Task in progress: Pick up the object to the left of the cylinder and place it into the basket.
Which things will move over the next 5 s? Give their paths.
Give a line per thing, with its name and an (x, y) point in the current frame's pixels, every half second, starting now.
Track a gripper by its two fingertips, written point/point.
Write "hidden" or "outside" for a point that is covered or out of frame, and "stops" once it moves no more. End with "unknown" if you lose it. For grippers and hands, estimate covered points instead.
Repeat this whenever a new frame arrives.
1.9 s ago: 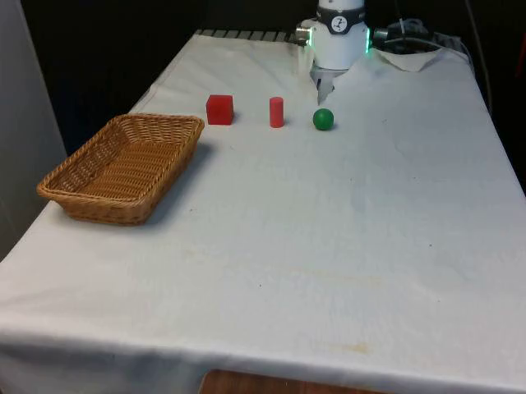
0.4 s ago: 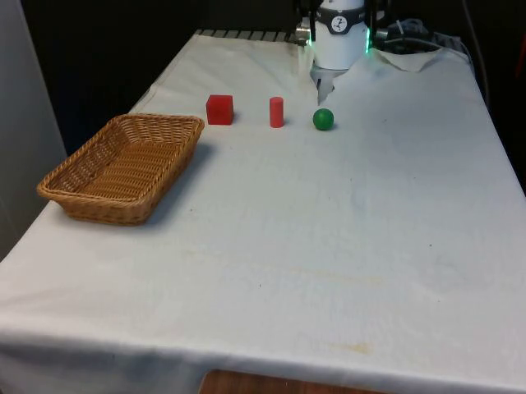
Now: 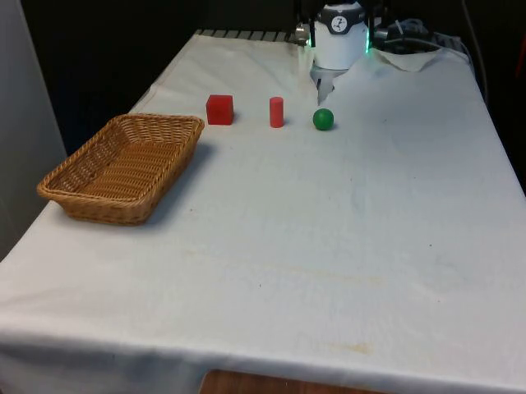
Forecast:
green ball: (323, 119) (323, 119) (323, 119) (323, 119) (323, 119) (323, 119) (323, 119) (322, 119) (321, 120) (312, 113) (302, 109)
black two-finger gripper: (313, 46)/(371, 43) (311, 52)/(366, 49) (311, 62)/(363, 60) (314, 75)/(363, 74) (315, 92)/(362, 92) (310, 106)/(356, 107) (302, 115)/(347, 118) (303, 121)/(340, 123) (309, 125)/(333, 126) (299, 119)/(325, 121) (288, 115)/(315, 118)

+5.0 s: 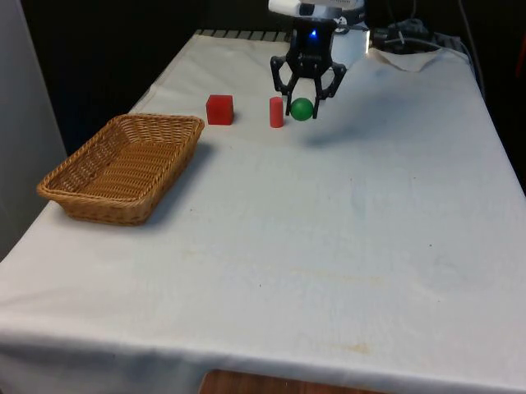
green ball: (302, 109) (284, 108) (266, 107) (241, 108) (215, 108) (190, 108) (169, 115) (147, 125) (128, 139) (123, 151) (131, 144)
black two-finger gripper: (288, 115)/(315, 118) (269, 113)/(298, 118) (251, 111)/(280, 117) (224, 112)/(254, 120) (198, 111)/(227, 120) (175, 111)/(203, 121) (153, 116)/(181, 128) (131, 125)/(158, 139) (113, 139)/(139, 153) (105, 149)/(135, 166) (98, 138)/(144, 162)

